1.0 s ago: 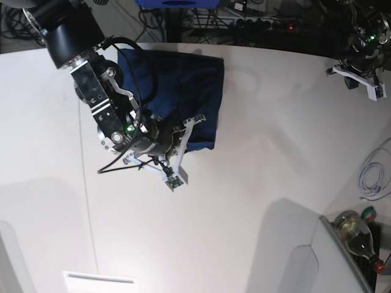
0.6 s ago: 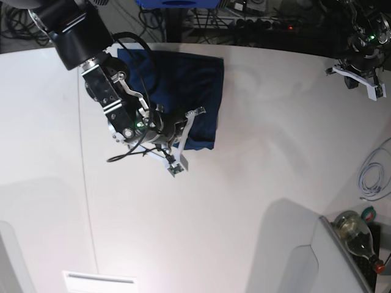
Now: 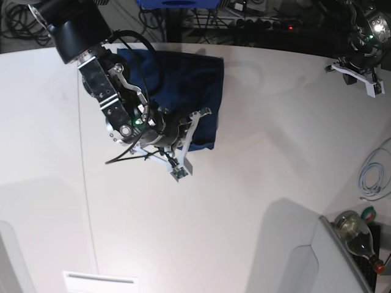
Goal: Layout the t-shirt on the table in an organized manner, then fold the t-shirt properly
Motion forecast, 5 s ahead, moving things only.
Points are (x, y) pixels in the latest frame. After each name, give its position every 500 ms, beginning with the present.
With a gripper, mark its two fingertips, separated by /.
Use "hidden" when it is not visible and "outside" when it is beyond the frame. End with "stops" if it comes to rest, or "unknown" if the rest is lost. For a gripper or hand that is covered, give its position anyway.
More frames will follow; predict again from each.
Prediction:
dark blue t-shirt: (169, 98) (169, 98) (169, 98) (169, 98) (169, 98) (169, 98) (169, 98) (169, 98) (175, 98) stops
robot's left gripper: (347, 81)/(347, 81) (347, 83)/(347, 83) (347, 84)/(347, 84) (289, 112)/(288, 112) (197, 115)/(197, 115) (206, 109)/(206, 109) (206, 109)/(206, 109) (206, 109)/(206, 109) (215, 121)/(215, 121) (258, 112)/(248, 112) (236, 110)/(211, 111)
robot's right gripper: (188, 144)/(188, 144) (196, 141)/(195, 141) (202, 120)/(202, 120) (133, 103)/(133, 103) (121, 91)/(120, 91) (124, 77)/(124, 77) (123, 87)/(122, 87) (144, 78)/(143, 78) (147, 92)/(147, 92) (147, 94)/(146, 94) (144, 90)/(144, 90)

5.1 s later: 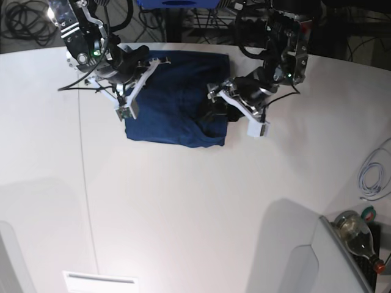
dark blue t-shirt: (177, 98) (177, 101) (180, 109) (174, 119) (162, 120) (159, 116) stops
robot's left gripper: (226, 114)/(201, 114) (201, 113)/(198, 112) (198, 139)/(195, 135) (153, 151)/(154, 147) (145, 149)/(145, 144) (139, 156)/(140, 139) (135, 160)/(140, 135) (193, 184)/(193, 184) (234, 60)/(234, 60) outside outside
robot's right gripper: (144, 90)/(144, 90) (107, 105)/(107, 105) (65, 111)/(65, 111) (64, 99)/(64, 99) (62, 98)/(62, 98) (63, 95)/(63, 95) (63, 94)/(63, 94) (41, 103)/(40, 103) (24, 38)/(24, 38) outside outside

